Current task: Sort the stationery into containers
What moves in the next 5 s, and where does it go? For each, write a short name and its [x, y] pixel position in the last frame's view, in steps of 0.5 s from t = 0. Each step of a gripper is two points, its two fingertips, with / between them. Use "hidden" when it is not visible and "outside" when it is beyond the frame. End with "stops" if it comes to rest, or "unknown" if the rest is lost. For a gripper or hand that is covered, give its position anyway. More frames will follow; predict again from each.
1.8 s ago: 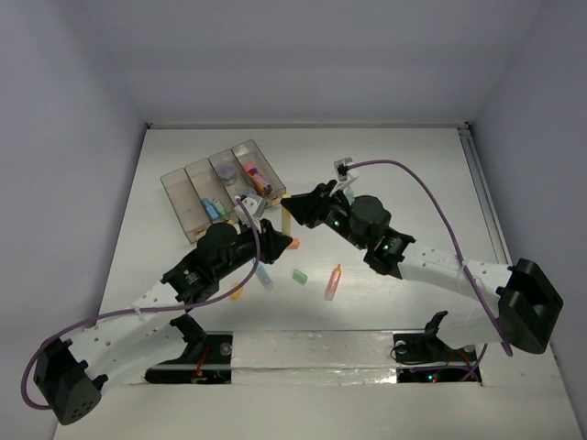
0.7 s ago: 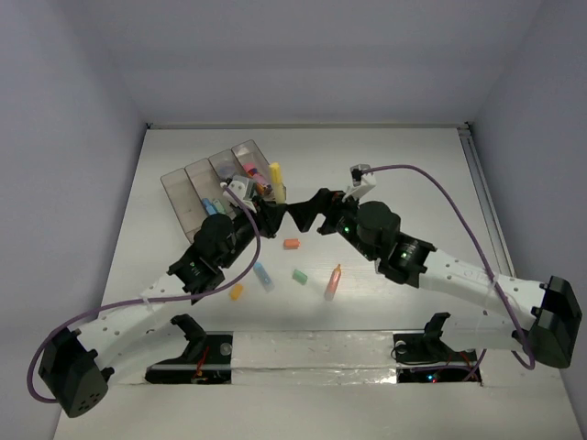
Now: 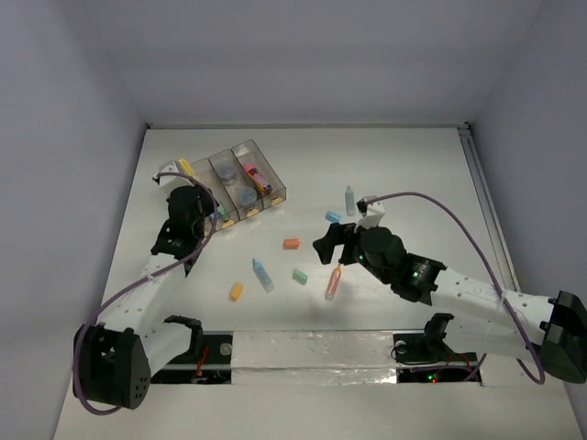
yellow highlighter: [191, 174] hidden [189, 209] stops
grey highlighter with orange tip: hidden hidden hidden hidden hidden hidden [379, 259] [377, 248] [340, 227] [306, 225] [296, 225]
left gripper: [194, 187]/[203, 184] [185, 202]/[194, 198] [220, 181]/[238, 193] [251, 190]/[272, 203] [265, 207]/[282, 218] [280, 224]/[292, 233] [288, 235]/[299, 242] [289, 234]/[309, 249] [294, 237]/[315, 251] [290, 228]/[315, 245] [288, 229]/[306, 241]
right gripper: [314, 244]/[340, 262] [312, 255]/[342, 270] [323, 253]/[341, 270] [331, 251]/[345, 268] [344, 249]/[365, 261] [358, 247]/[384, 254] [368, 247]/[394, 251] [372, 240]/[386, 243] [334, 220]/[344, 227] [300, 218]/[310, 227] [292, 220]/[302, 229]

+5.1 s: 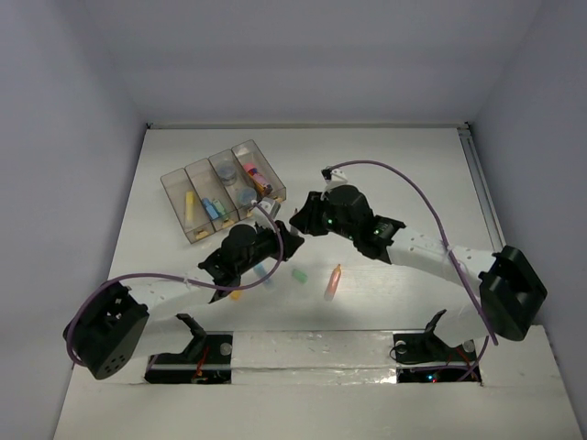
grey highlighter with orange tip: [294, 225] [287, 223] [263, 214] [253, 214] [250, 213] [252, 214] [271, 221] [283, 226] stops
orange cap: hidden [291, 244] [291, 244] hidden [290, 246] hidden hidden hidden hidden [280, 213] [276, 214]
left gripper: [288, 229]/[304, 240] [284, 230]/[297, 236] [264, 221]/[277, 223] [255, 221]/[269, 222] [252, 221]/[267, 221] [255, 222]/[269, 222] [271, 228]/[284, 232] [281, 233]/[294, 240] stops
right gripper: [290, 221]/[300, 229] [294, 220]/[320, 234] [298, 234]/[316, 242] [284, 246]/[302, 245] [281, 251]/[295, 255] [288, 241]/[299, 247] [297, 212]/[304, 223] [286, 184]/[294, 198] [275, 191]/[284, 205] [274, 198]/[283, 212] [271, 204]/[280, 219]

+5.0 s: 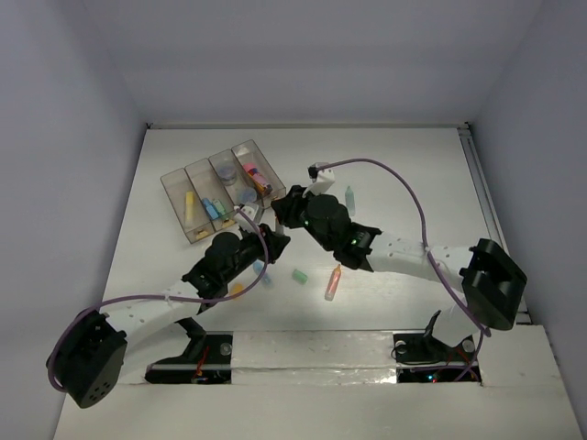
grey highlighter with orange tip: [279, 226] [279, 228] [279, 230] [283, 235] [282, 232] [284, 235] [288, 238] [285, 242] [289, 245] [289, 242] [294, 228]
orange cap: [276, 214] hidden hidden [283, 217] [280, 215] [282, 218] [287, 221] [285, 225] [291, 228] [292, 225] [295, 210]
left gripper: [278, 233]/[291, 238] [278, 234]/[291, 240] [278, 236]/[291, 242] [282, 243]/[295, 250] [284, 240]/[298, 248] [285, 243]/[298, 250] [287, 247]/[299, 254] [283, 250]/[295, 258] [286, 253]/[295, 261] [285, 250]/[293, 259] [292, 237]/[302, 245]
right gripper: [271, 203]/[280, 219] [271, 205]/[280, 222] [271, 209]/[280, 226] [276, 217]/[285, 226] [274, 216]/[283, 224] [276, 220]/[285, 227] [280, 223]/[290, 229] [280, 226]/[289, 232] [284, 229]/[293, 234] [286, 225]/[294, 231] [289, 212]/[298, 217]

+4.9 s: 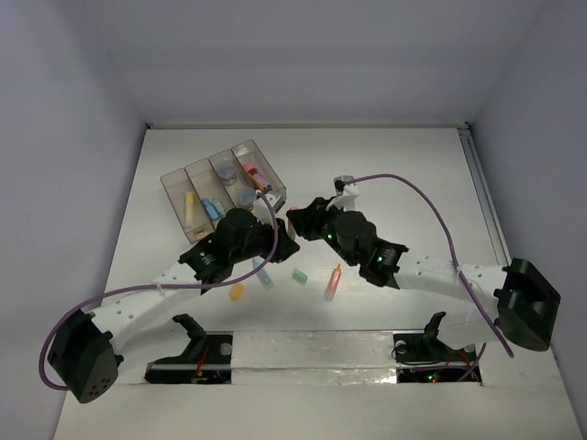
grey highlighter with orange tip: [292, 229] [301, 223] [272, 196] [221, 175] hidden hidden hidden [200, 214] stops
orange cap: [293, 212] [302, 205] [270, 182] [215, 163] hidden hidden hidden [195, 203] stops
blue highlighter: [263, 275] [263, 275] [263, 275] [263, 275] [263, 275] [263, 275] [263, 275] [263, 275] [267, 272] [281, 253] [283, 227]
left gripper: [290, 238]/[300, 247] [299, 231]/[310, 238] [272, 206]/[284, 210] [226, 186]/[238, 186] [197, 200]/[208, 196] [186, 189]/[209, 205] [204, 187]/[235, 197] [213, 210]/[235, 207] [215, 215]/[234, 212] [230, 223]/[249, 223] [260, 228]/[293, 244]
right gripper: [287, 213]/[296, 218] [294, 207]/[304, 213] [319, 209]/[338, 226] [338, 229]/[361, 249] [337, 240]/[362, 258] [339, 246]/[360, 262] [309, 253]/[324, 265] [261, 272]/[278, 276] [262, 270]/[275, 272] [276, 256]/[286, 255] [277, 216]/[287, 229]

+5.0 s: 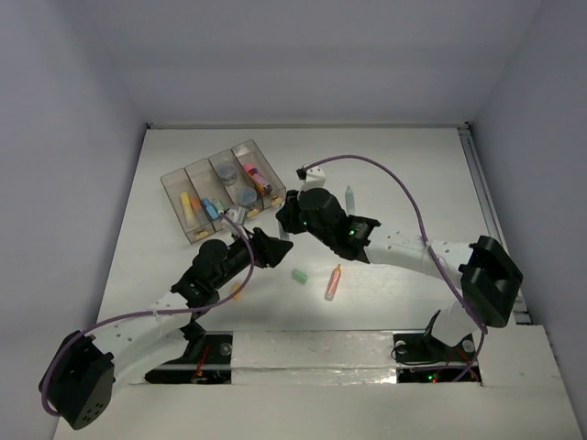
blue cap: hidden hidden hidden [333, 217] [333, 217] hidden hidden [327, 212] [300, 204] [282, 198] [278, 200]
left gripper: [260, 228]/[293, 244] [276, 233]/[292, 237] [276, 233]/[290, 238] [276, 231]/[289, 237] [280, 233]/[292, 239] [280, 233]/[292, 239] [280, 233]/[292, 239] [279, 234]/[291, 239] [274, 234]/[285, 239] [271, 234]/[281, 238] [269, 233]/[280, 238]
right gripper: [277, 216]/[287, 229] [276, 216]/[286, 230] [287, 214]/[304, 230] [324, 205]/[335, 219] [329, 217]/[344, 213] [329, 223]/[342, 217] [329, 219]/[340, 215] [322, 212]/[332, 212] [296, 202]/[305, 208] [278, 193]/[287, 203] [274, 196]/[283, 205]

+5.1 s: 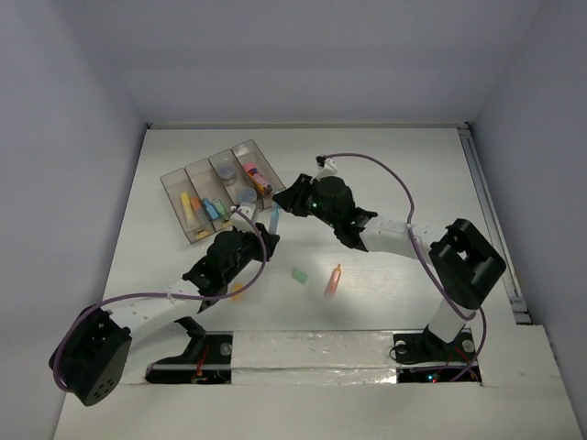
blue highlighter: [273, 222] [271, 222] [271, 225] [273, 232] [275, 229] [276, 214] [249, 197] [197, 184] hidden hidden [183, 217]
blue cap: [276, 202] [272, 203] [273, 209] [276, 219] [278, 217] [279, 201] [248, 185] [191, 174] hidden hidden [178, 205]
left gripper: [269, 233]/[280, 237] [267, 233]/[278, 236] [266, 234]/[277, 239] [268, 240]/[279, 246] [270, 238]/[280, 244] [271, 225]/[280, 232] [247, 209]/[257, 212] [199, 195]/[210, 191] [181, 204]/[191, 199] [190, 182]/[221, 202] [238, 192]/[268, 203]
right gripper: [272, 197]/[282, 206] [269, 201]/[278, 210] [269, 206]/[278, 215] [271, 213]/[281, 223] [274, 218]/[288, 229] [275, 219]/[300, 237] [293, 226]/[321, 247] [324, 244]/[349, 263] [327, 250]/[352, 269] [325, 253]/[346, 269] [316, 253]/[325, 265]

